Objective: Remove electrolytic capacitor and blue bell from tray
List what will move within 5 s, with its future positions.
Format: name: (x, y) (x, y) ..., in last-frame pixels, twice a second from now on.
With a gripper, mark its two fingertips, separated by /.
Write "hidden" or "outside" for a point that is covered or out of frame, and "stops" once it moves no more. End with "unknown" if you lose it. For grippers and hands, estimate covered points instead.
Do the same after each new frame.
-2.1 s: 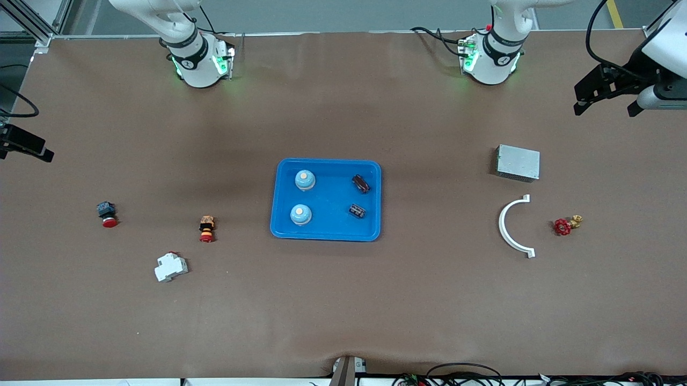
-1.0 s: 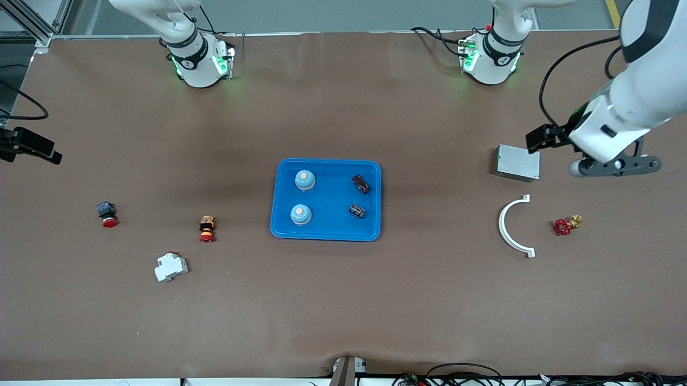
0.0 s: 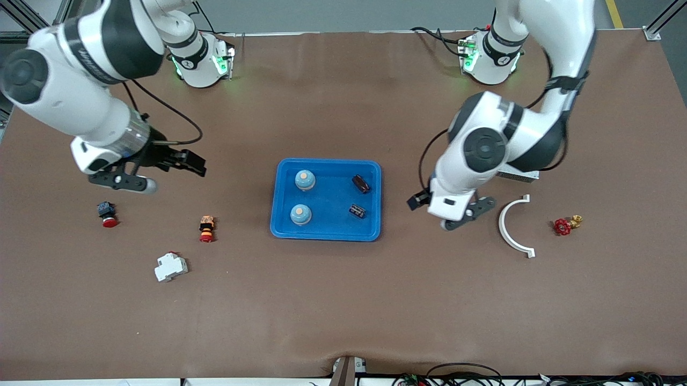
blue bell: (301, 214) (301, 214) (301, 214) (301, 214) (301, 214) (301, 214) (301, 214) (300, 214) (282, 213) (265, 212) (241, 214)
dark brown electrolytic capacitor: (362, 183) hidden hidden hidden hidden hidden hidden hidden hidden (483, 225) (483, 225)
robot's left gripper: (417, 204)/(445, 188) (373, 199)/(394, 180) (352, 197)/(365, 181) (353, 191)/(364, 178) (358, 184)/(363, 178) (367, 185)/(372, 179) (423, 195)/(429, 188) (468, 207)/(474, 201) (475, 218)/(483, 213) (480, 228)/(491, 221) (460, 234)/(481, 216)
robot's right gripper: (170, 168)/(203, 172) (234, 175)/(263, 183) (269, 195)/(295, 205) (281, 206)/(306, 216) (288, 206)/(312, 217) (288, 206)/(312, 218) (293, 210)/(309, 218) (294, 210)/(309, 218) (296, 205)/(312, 213) (273, 201)/(292, 208) (216, 209)/(238, 211)

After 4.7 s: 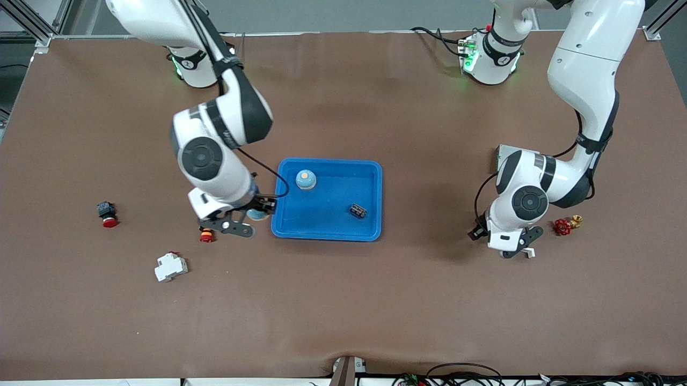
blue bell: (257, 211) (227, 217) (197, 222) (168, 227) (164, 223) (160, 220) (156, 217) (160, 217) (164, 220) stops
black striped electrolytic capacitor: (357, 211) (357, 211) (357, 211) (357, 211) (357, 211) (365, 214) (381, 219) (449, 228) (513, 226) (535, 225) (542, 225)
robot's left gripper: (475, 233)/(493, 219) (438, 233)/(457, 213) (389, 225)/(405, 203) (357, 221)/(372, 201) (352, 221)/(364, 205) (352, 219)/(358, 211) (379, 225)/(385, 216) (445, 231)/(452, 222) (509, 226)/(517, 218) (532, 222)/(540, 215) (539, 228)/(546, 221)
robot's right gripper: (247, 206)/(267, 211) (198, 210)/(220, 210) (170, 220)/(191, 216) (155, 228)/(176, 221) (151, 225)/(171, 217) (145, 222)/(164, 214) (143, 218)/(161, 210) (148, 219)/(166, 211) (152, 221)/(170, 214) stops

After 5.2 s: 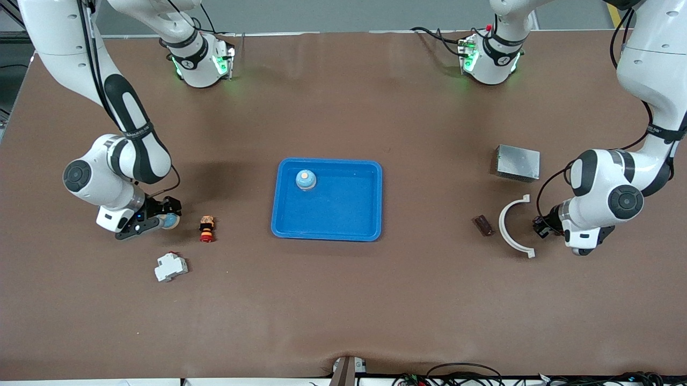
robot's left gripper: (537, 227)/(544, 221) (533, 227)/(540, 220) (533, 234)/(550, 217) (551, 241)/(571, 221) (576, 236)/(604, 217) (597, 226)/(631, 208) (606, 190)/(647, 174) (609, 165)/(656, 156) (608, 154)/(654, 150) (587, 142)/(633, 141) (588, 138)/(634, 138)
robot's right gripper: (154, 223)/(178, 214) (153, 224)/(178, 214) (151, 222)/(177, 211) (174, 209)/(202, 202) (210, 188)/(239, 187) (251, 166)/(279, 169) (274, 155)/(302, 161) (291, 159)/(316, 165) (290, 162)/(316, 169) (295, 172)/(320, 179) (295, 173)/(320, 180)

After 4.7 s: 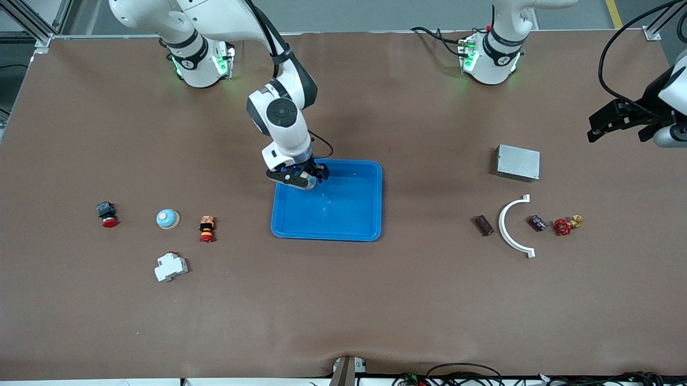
blue bell: (305, 180) (305, 180) (305, 180) (305, 180) (305, 180) (304, 179) (251, 192) (182, 208) (136, 217) (134, 230) (132, 242)
robot's left gripper: (591, 139)/(637, 138) (578, 137)/(625, 138) (561, 137)/(607, 135) stops
robot's right gripper: (295, 173)/(320, 180) (295, 174)/(320, 180) (294, 174)/(319, 181) (299, 176)/(316, 181) (300, 177)/(316, 182) (296, 173)/(313, 179) (240, 186)/(260, 188) (166, 207)/(187, 203) (121, 219)/(142, 210) (122, 240)/(141, 227) (119, 256)/(135, 241)

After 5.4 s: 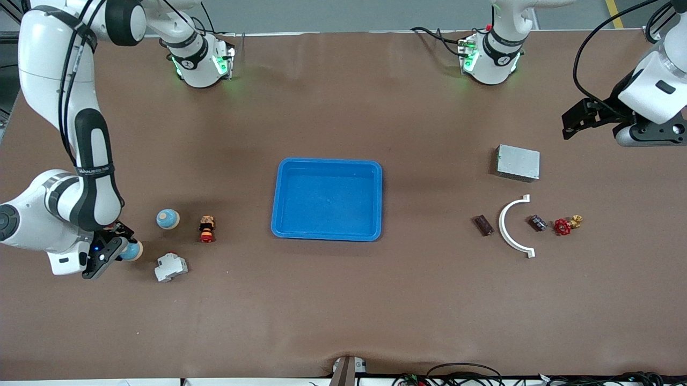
robot's right gripper: (120, 257)/(134, 242) (120, 261)/(133, 244) (114, 264)/(125, 247) (113, 265)/(124, 247) (113, 267)/(123, 249) (114, 269)/(124, 252) (108, 274)/(124, 248) (108, 275)/(124, 249) (113, 269)/(127, 242) (103, 255)/(123, 229) (103, 243)/(130, 222)

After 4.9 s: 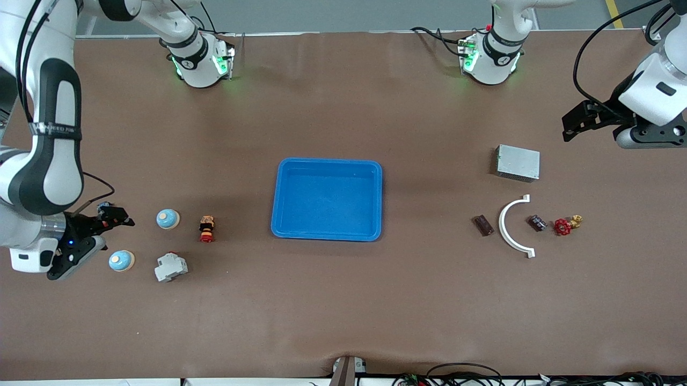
robot's left gripper: (566, 138)/(612, 137) (566, 139)/(612, 138) (565, 140)/(611, 139) (565, 140)/(611, 139) (565, 140)/(611, 139) (563, 140)/(609, 139) (563, 140)/(609, 139) (565, 140)/(611, 139) (576, 142)/(623, 140) (579, 148)/(627, 145) (588, 150)/(636, 146)
robot's right gripper: (106, 246)/(131, 223) (76, 234)/(110, 218) (78, 224)/(116, 219) (58, 214)/(99, 214) (32, 211)/(75, 211) (19, 201)/(61, 202) (17, 183)/(58, 185) (17, 168)/(57, 170) (7, 151)/(51, 153) outside/(46, 138) (2, 131)/(48, 134)

